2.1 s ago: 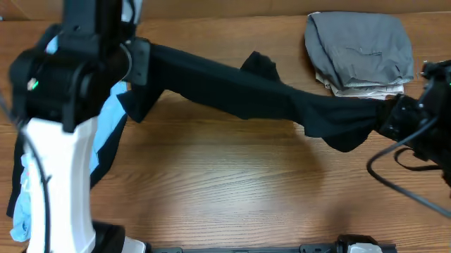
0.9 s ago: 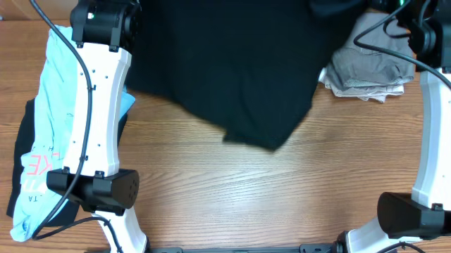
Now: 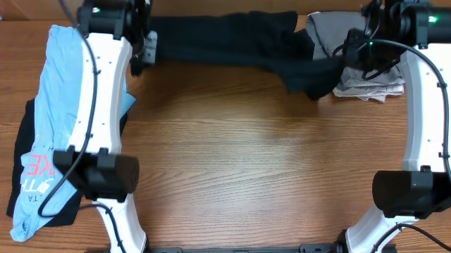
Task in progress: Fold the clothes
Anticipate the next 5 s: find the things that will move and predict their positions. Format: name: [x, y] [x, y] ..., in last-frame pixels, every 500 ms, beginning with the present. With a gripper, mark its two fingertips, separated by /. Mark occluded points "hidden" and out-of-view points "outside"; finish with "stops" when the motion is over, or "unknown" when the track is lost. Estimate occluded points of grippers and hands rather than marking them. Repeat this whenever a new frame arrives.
black t-shirt: [236, 48] [236, 63] [245, 88] [238, 100] [237, 111] [235, 104] stops
robot's left gripper: [136, 58]/[136, 58] [141, 88]/[141, 88] [141, 106]/[142, 106] [135, 143]/[136, 143] [136, 154]/[136, 154] [141, 126]/[141, 126] [148, 126]/[149, 125] [127, 116]/[161, 113] [109, 44]/[144, 42] [123, 58]/[151, 57] [125, 65]/[151, 66]
robot's right gripper: [344, 65]/[344, 65] [344, 90]/[344, 90] [337, 146]/[338, 146] [338, 164]/[338, 164] [340, 168]/[340, 168] [324, 118]/[324, 118] [312, 109]/[315, 109] [306, 90]/[331, 97] [297, 26]/[327, 24] [274, 37]/[297, 35] [267, 39]/[288, 36]

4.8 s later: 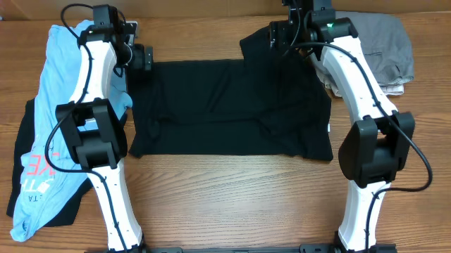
black t-shirt: [234, 104] [234, 104] [234, 104] [234, 104] [234, 104] [229, 105] [227, 107] [229, 114] [229, 123] stops
robot's left gripper: [125, 62]/[152, 62] [125, 64]/[150, 65] [149, 64]/[150, 64] [142, 69]/[142, 69] [142, 70]/[142, 70] [133, 63]/[133, 63] [132, 80]/[132, 80] [140, 82]/[140, 82] [141, 115]/[141, 115] [133, 136]/[159, 135] [137, 127]/[165, 126]
robot's right gripper: [269, 38]/[290, 35] [268, 32]/[286, 30] [273, 25]/[283, 24] [268, 41]/[291, 39] [284, 42]/[287, 42] [293, 26]/[293, 26] [287, 46]/[287, 46] [302, 68]/[302, 68] [309, 114]/[309, 114] [314, 122]/[328, 125] [301, 115]/[319, 119]

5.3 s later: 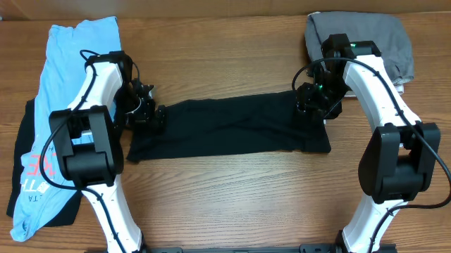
black t-shirt: [231, 126] [231, 126] [226, 125] [214, 120] [210, 118] [222, 120] [234, 121] [244, 123] [251, 125] [259, 123] [248, 120]
robot's left gripper: [135, 130]/[164, 129] [131, 137]/[162, 134] [140, 136]/[151, 135] [135, 119]/[136, 119] [150, 101]/[151, 101] [205, 115]/[211, 119] [185, 89]/[215, 102] [179, 42]/[214, 55] [177, 43]/[212, 57] [161, 39]/[197, 52] [143, 35]/[180, 45]
robot's right gripper: [295, 115]/[314, 118] [294, 114]/[313, 118] [296, 113]/[311, 116] [286, 110]/[296, 112] [285, 109]/[295, 112] [295, 98]/[307, 103] [296, 110]/[310, 115] [285, 127]/[306, 135] [288, 129]/[289, 129] [321, 121]/[321, 122] [255, 103]/[256, 103]

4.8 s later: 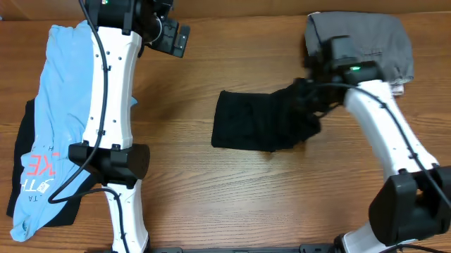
black t-shirt: [266, 119] [222, 121] [220, 121] [220, 121] [218, 120] [228, 123] [243, 123] [258, 122] [262, 124] [262, 119] [302, 69]
robot's left gripper: [146, 34]/[183, 44] [151, 48]/[184, 56] [115, 42]/[148, 42] [94, 47]/[127, 41] [90, 51]/[124, 46] [91, 55]/[125, 50] stops
robot's right gripper: [287, 104]/[288, 104] [212, 113]/[219, 112] [184, 133]/[207, 127] [186, 117]/[212, 107] [189, 124]/[210, 118] [217, 124]/[231, 121] [248, 112]/[270, 111] [239, 116]/[255, 118] [249, 118]/[250, 119] [252, 104]/[253, 104] [310, 49]/[311, 49]

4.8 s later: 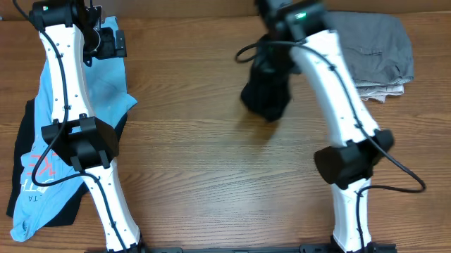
black t-shirt: [268, 83] [352, 48] [388, 25] [384, 22] [376, 27] [368, 32] [359, 34] [362, 34] stops
robot's left gripper: [92, 58]/[125, 53] [92, 58]/[125, 52] [93, 52]/[126, 46] [93, 48]/[126, 42] stops
robot's right gripper: [275, 70]/[276, 70] [379, 28]/[381, 29] outside [374, 27]/[378, 25] [322, 13]/[353, 7] outside [343, 49]/[343, 49] outside/[404, 5] outside/[424, 8] [360, 2]/[410, 5] [348, 26]/[401, 22]

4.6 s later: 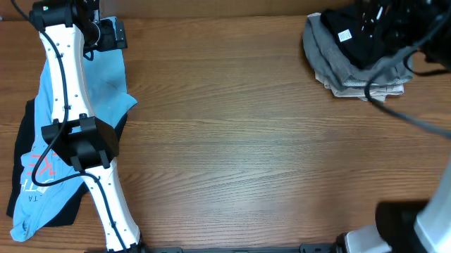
robot's left gripper: [93, 48]/[126, 42] [93, 48]/[126, 42] [93, 48]/[126, 42] [93, 48]/[126, 42] [93, 48]/[126, 42] [93, 48]/[126, 42] [93, 48]/[126, 42] [82, 25]/[122, 20] [65, 68]/[112, 65] [93, 80]/[137, 84] [102, 123]/[147, 127]
robot's right gripper: [359, 1]/[412, 2] [344, 47]/[394, 43] [330, 122]/[369, 117] [329, 137]/[365, 135] [324, 142]/[359, 143] stops

